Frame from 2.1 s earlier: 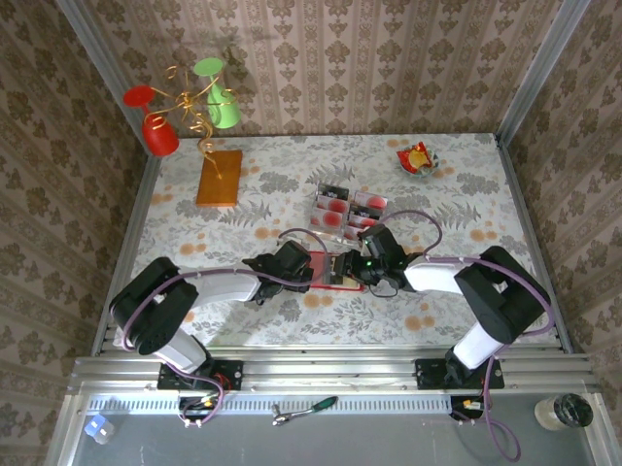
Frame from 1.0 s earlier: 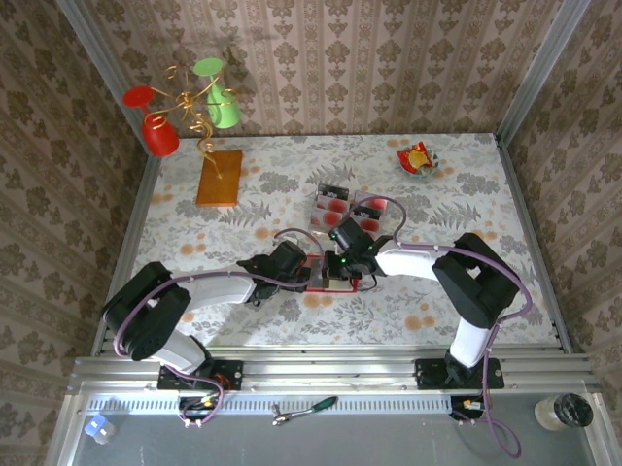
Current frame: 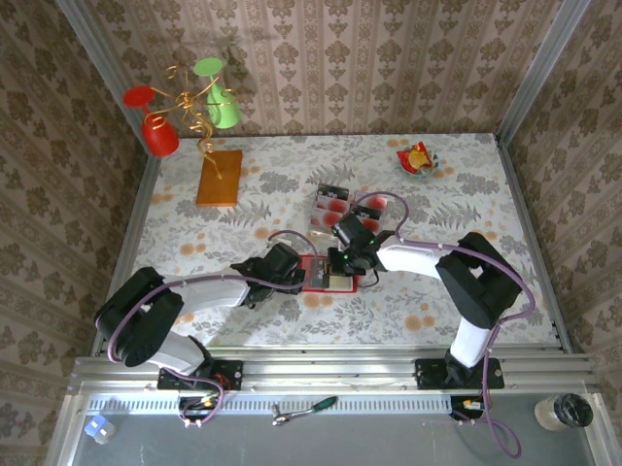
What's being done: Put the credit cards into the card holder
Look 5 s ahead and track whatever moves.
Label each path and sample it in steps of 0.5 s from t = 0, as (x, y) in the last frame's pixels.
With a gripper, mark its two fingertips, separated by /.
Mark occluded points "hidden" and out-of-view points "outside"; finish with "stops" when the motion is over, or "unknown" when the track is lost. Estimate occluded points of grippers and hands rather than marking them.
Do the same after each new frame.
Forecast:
robot's right gripper: (329, 269)/(330, 269) (324, 269)/(325, 269) (325, 266)/(326, 266) (326, 269)/(327, 269) (323, 273)/(323, 273) (323, 271)/(324, 271) (326, 272)/(327, 272) (324, 272)/(325, 272) (322, 272)/(323, 272) (322, 263)/(323, 263) (316, 270)/(317, 270)

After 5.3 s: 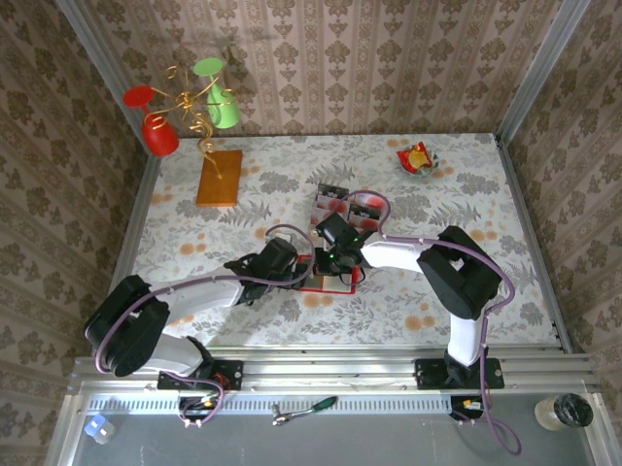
robot's left gripper: (265, 262)/(298, 269) (268, 266)/(301, 273) (273, 259)/(306, 267) (285, 257)/(318, 266) (293, 259)/(325, 269) (296, 263)/(327, 274) (291, 269)/(322, 279) (291, 269)/(322, 279) (291, 269)/(322, 279) (281, 255)/(314, 263) (258, 255)/(291, 260)
robot's right gripper: (316, 270)/(317, 270) (325, 252)/(325, 252) (339, 259)/(339, 259) (343, 259)/(344, 259) (339, 261)/(340, 261) (335, 261)/(335, 261) (331, 261)/(336, 261) (330, 255)/(342, 257) (329, 257)/(343, 259) (318, 256)/(336, 260) (291, 252)/(313, 256)

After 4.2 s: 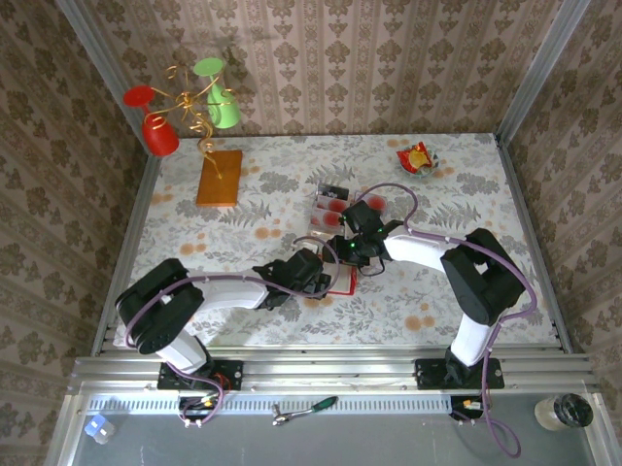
robot's left gripper: (290, 268)/(322, 279) (267, 252)/(301, 258) (256, 258)/(289, 263) (257, 260)/(290, 264) (258, 260)/(292, 264) (260, 262)/(293, 267) (262, 265)/(294, 271) stops
robot's right gripper: (325, 257)/(339, 260) (307, 251)/(327, 255) (290, 256)/(312, 260) (290, 252)/(312, 257) (314, 259)/(321, 260) (318, 268)/(318, 268) (318, 262)/(318, 262) (348, 221)/(361, 221) (357, 221)/(369, 218) (357, 230)/(365, 225) (359, 229)/(360, 229)

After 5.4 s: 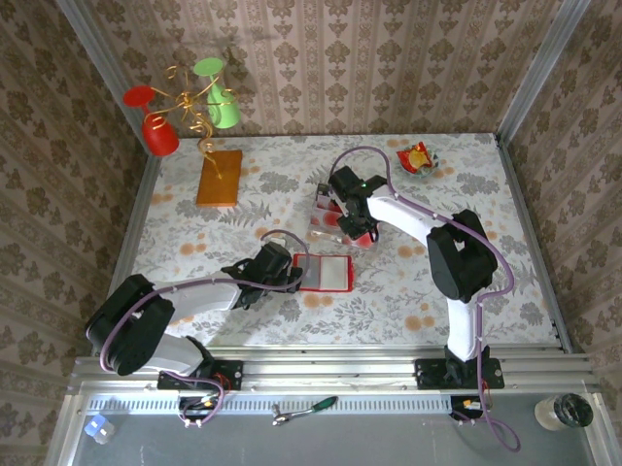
red and white credit card: (358, 238) (359, 238) (359, 235) (359, 233) (352, 237) (335, 252) (317, 267) (316, 267) (316, 267) (317, 266) (321, 264)
robot's right gripper: (355, 232)/(362, 227) (354, 230)/(361, 225) (358, 232)/(359, 231) (353, 234)/(353, 234) (340, 229)/(340, 228) (322, 253)/(322, 252) (316, 261)/(316, 261) (314, 260)/(314, 260) (314, 260)/(314, 260) (313, 260)/(314, 260) (331, 243)/(332, 243)

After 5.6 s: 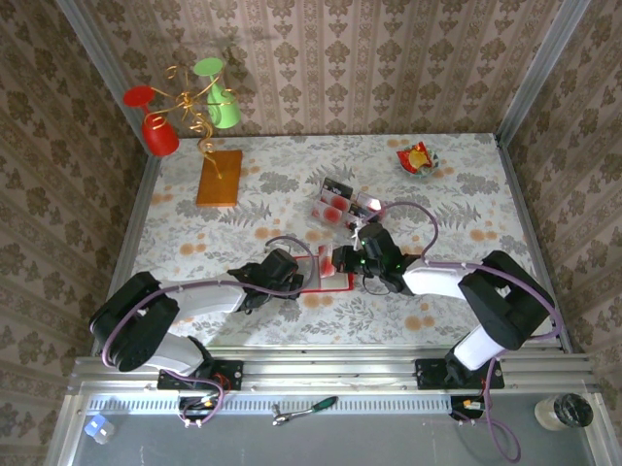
robot's left gripper: (261, 272)/(293, 279) (261, 271)/(294, 279) (261, 272)/(294, 279) (261, 272)/(294, 279) (261, 272)/(294, 279) (261, 272)/(294, 279) (261, 272)/(293, 279) (261, 272)/(293, 279) (260, 271)/(292, 279) (264, 257)/(297, 265) (264, 262)/(296, 270)

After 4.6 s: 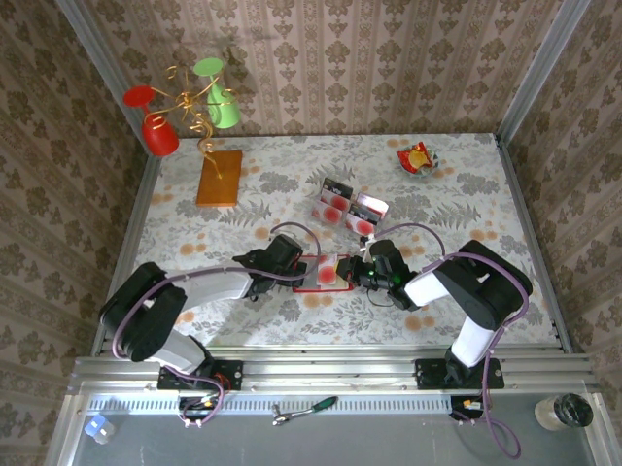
red and white credit card: (327, 270) (328, 272) (328, 272) (328, 272) (328, 272) (328, 271) (329, 262) stops
robot's left gripper: (264, 260)/(296, 268) (264, 262)/(296, 270) (264, 262)/(296, 270) (264, 262)/(296, 270) (266, 260)/(299, 268) (262, 273)/(294, 281) stops
robot's right gripper: (335, 267)/(336, 267) (335, 268)/(336, 269) (336, 269)/(336, 270) (336, 268)/(336, 268) (336, 267)/(337, 268) (336, 267)/(336, 267) (337, 258)/(337, 258) stops

